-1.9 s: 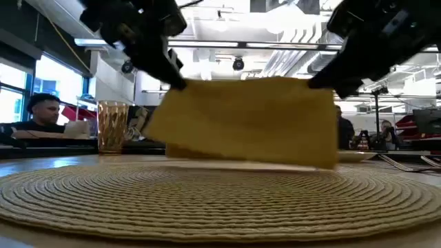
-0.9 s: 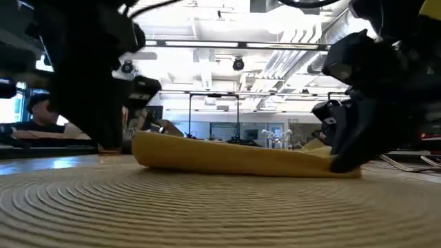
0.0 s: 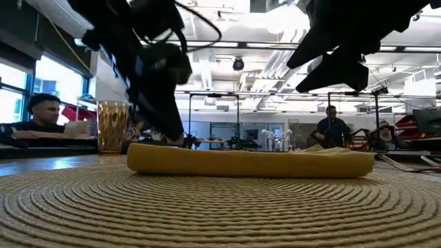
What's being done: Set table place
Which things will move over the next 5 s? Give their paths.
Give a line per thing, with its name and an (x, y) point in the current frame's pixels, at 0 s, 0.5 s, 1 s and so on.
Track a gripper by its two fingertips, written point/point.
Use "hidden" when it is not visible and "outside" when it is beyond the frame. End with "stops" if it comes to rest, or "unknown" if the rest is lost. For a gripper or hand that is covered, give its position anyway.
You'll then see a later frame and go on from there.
yellow cloth napkin: (249, 162) (241, 159) (232, 156) (224, 153) (220, 153) (219, 151) (231, 155) (236, 164) (237, 167) (237, 167) (246, 167)
left gripper: (174, 140)/(183, 134) (173, 131)/(180, 126) (172, 122)/(178, 118) (171, 114)/(175, 110) (170, 114)/(174, 110) (168, 108)/(172, 104) (154, 120)/(159, 117) (141, 146)/(146, 144) (181, 130)/(186, 126) (228, 145)/(232, 142) (248, 167)/(253, 164)
right gripper: (297, 90)/(288, 66) (304, 99)/(297, 77) (310, 108)/(305, 89) (317, 117)/(314, 100) (300, 142)/(296, 132) (290, 150)/(286, 146) (313, 140)/(309, 135) (326, 152)/(321, 148) (319, 115)/(313, 100) (316, 87)/(310, 62) (319, 85)/(314, 60)

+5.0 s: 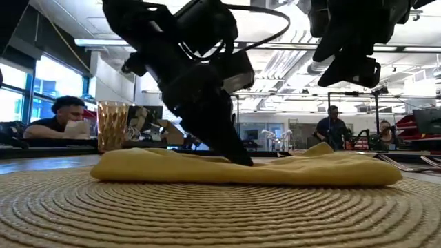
yellow cloth napkin: (246, 167) (249, 167) (249, 167) (243, 166) (194, 156) (143, 149) (111, 150) (58, 155) (55, 163) stops
round woven placemat: (220, 206) (222, 206) (223, 206) (220, 205) (208, 204) (179, 199) (192, 200) (246, 201) stops
left gripper: (248, 167)/(253, 164) (283, 125)/(290, 115) (269, 169)/(274, 166) (263, 167)/(267, 165) (211, 143)/(215, 140) (166, 132)/(171, 130) (131, 131)/(136, 129) (75, 141)/(81, 139) (52, 153)/(60, 150) (22, 141)/(31, 134) (17, 131)/(26, 122)
right gripper: (319, 85)/(314, 60) (320, 77)/(323, 53) (335, 56)/(338, 34) (342, 63)/(346, 43) (344, 84)/(343, 66) (307, 137)/(303, 129) (307, 172)/(301, 169) (346, 169)/(341, 166) (342, 163)/(336, 160) (330, 145)/(325, 142) (322, 133)/(317, 130)

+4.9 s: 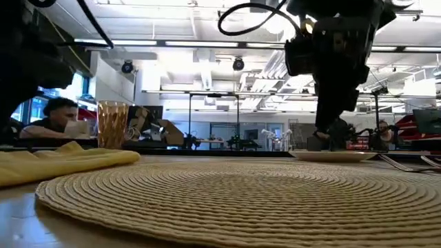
yellow cloth napkin: (52, 164) (52, 164) (55, 166) (59, 165) stops
copper fork: (411, 165) (411, 165) (411, 165) (411, 165) (411, 165) (410, 165) (376, 134) (291, 65) (229, 34) (209, 35) (188, 36)
left gripper: (0, 132)/(10, 121) (83, 125)/(90, 123) (105, 158)/(113, 156) (130, 106)/(138, 101) (143, 68)/(152, 59) (139, 59)/(149, 46) (150, 51)/(159, 37) (186, 30)/(189, 14) (207, 17)/(205, 2) (200, 19)/(201, 8) (193, 20)/(197, 14)
right gripper: (322, 133)/(316, 130) (325, 134)/(319, 130) (335, 132)/(329, 129) (400, 125)/(393, 119) (439, 140)/(433, 135) (439, 172)/(432, 169) (384, 136)/(377, 133) (275, 58)/(272, 53) (229, 26)/(225, 20) (227, 26)/(222, 17) (225, 26)/(218, 14)

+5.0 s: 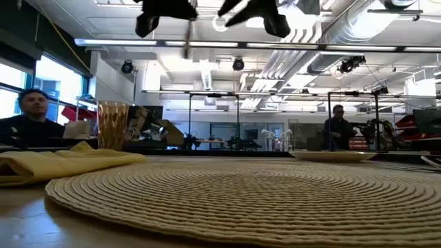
round woven placemat: (253, 200) (253, 200) (253, 200) (254, 200) (256, 200) (257, 200) (258, 200) (247, 202) (226, 204) stops
copper fork: (188, 36) (72, 119) (49, 150) (56, 153) (68, 153) (80, 154) (83, 154) (84, 154) (90, 155) (92, 155) (93, 156)
left gripper: (193, 20)/(197, 14) (115, 110)/(123, 107) (104, 143)/(111, 141) (93, 146)/(106, 144) (73, 142)/(95, 140) (52, 139)/(84, 136) (31, 145)/(63, 138) (19, 156)/(39, 152) (20, 156)/(41, 151) (30, 147)/(45, 142) (43, 137)/(51, 133)
right gripper: (225, 26)/(218, 14) (241, 30)/(229, 8) (243, 28)/(230, 5) (244, 29)/(231, 7) (246, 30)/(233, 8) (248, 31)/(235, 10) (314, 92)/(306, 85) (407, 163)/(394, 162) (407, 177)/(393, 176) (385, 142)/(371, 140) (370, 115)/(352, 112)

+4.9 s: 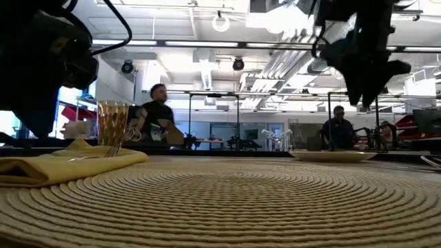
cream plate: (333, 156) (333, 156) (333, 156) (336, 156) (340, 156) (342, 156) (342, 156) (342, 156) (342, 156) (342, 156) (320, 155)
left gripper: (40, 138)/(48, 134) (55, 131)/(64, 126) (57, 129)/(66, 124) (59, 128)/(68, 124) (62, 128)/(71, 123) (66, 127)/(74, 122) (68, 126)/(76, 121) (67, 123)/(76, 117) (69, 121)/(78, 114) (69, 118)/(78, 111) (72, 114)/(81, 107)
right gripper: (367, 107)/(354, 105) (382, 146)/(348, 143) (377, 160)/(344, 157) (373, 162)/(340, 156) (370, 161)/(336, 153) (379, 158)/(344, 149) (390, 157)/(356, 149) (382, 160)/(352, 151) (380, 160)/(355, 151) (378, 162)/(359, 153) (357, 156)/(355, 150)

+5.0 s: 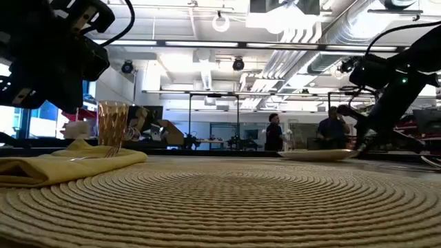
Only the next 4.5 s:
cream plate: (320, 155) (293, 147) (277, 116) (261, 111) (241, 132) (198, 151) (203, 155) (212, 165) stops
left gripper: (72, 114)/(81, 107) (72, 114)/(81, 107) (68, 114)/(78, 107) (73, 107)/(81, 100) (84, 97)/(92, 87) stops
right gripper: (357, 156)/(355, 150) (330, 139)/(329, 134) (324, 106)/(321, 99) (312, 95)/(308, 88) (289, 107)/(286, 99) (266, 134)/(262, 127) (274, 137)/(262, 130) (305, 134)/(294, 106) (367, 145)/(358, 125) (429, 156)/(423, 144)

